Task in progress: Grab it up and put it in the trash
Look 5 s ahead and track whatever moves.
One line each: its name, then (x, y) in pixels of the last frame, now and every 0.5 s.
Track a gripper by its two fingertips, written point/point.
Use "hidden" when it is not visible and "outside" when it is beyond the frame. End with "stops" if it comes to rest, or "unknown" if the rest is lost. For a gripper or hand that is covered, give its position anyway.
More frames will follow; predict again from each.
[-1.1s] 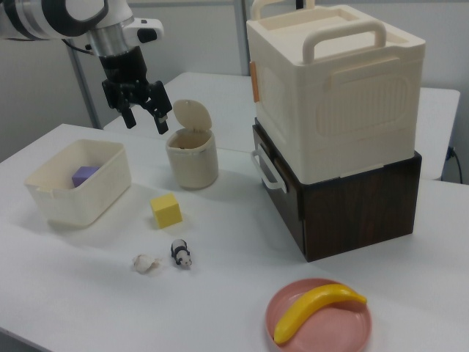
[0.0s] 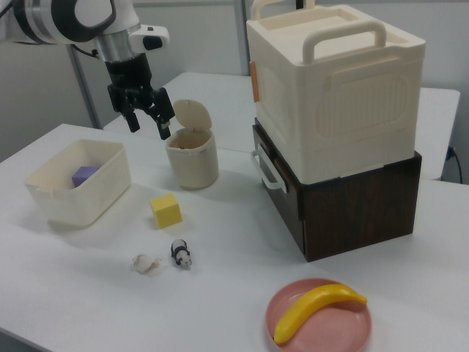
crumpled white paper ball: (145, 263) (145, 263) (145, 263) (145, 263) (145, 263) (145, 263) (145, 261) (143, 251) (144, 217) (147, 175) (150, 134)
gripper: (167, 138)/(139, 132) (143, 162)/(118, 152) (137, 193)/(113, 182) (141, 226)/(117, 213) (147, 247)/(124, 234) (149, 259)/(126, 246) (152, 269)/(130, 255) (152, 266)/(143, 261) (155, 225)/(153, 224) (147, 154)/(145, 153) (160, 143)/(158, 142)

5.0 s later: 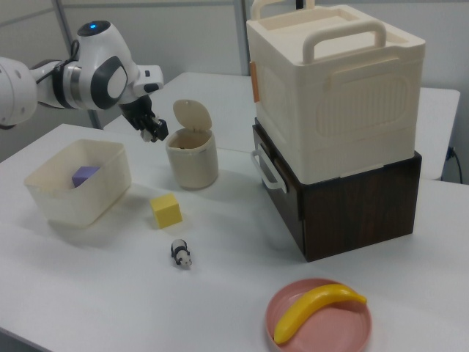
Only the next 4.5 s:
crumpled white paper ball: (149, 134) (159, 130) (168, 126) (177, 121) hidden hidden hidden hidden hidden hidden
gripper: (160, 143)/(157, 143) (172, 128)/(170, 128) (180, 122)/(178, 122) (188, 126)/(180, 123) (196, 126)/(172, 119) (194, 120)/(169, 113) (160, 131)/(137, 127) (143, 135)/(115, 128) (144, 141)/(117, 134) (144, 143)/(116, 136)

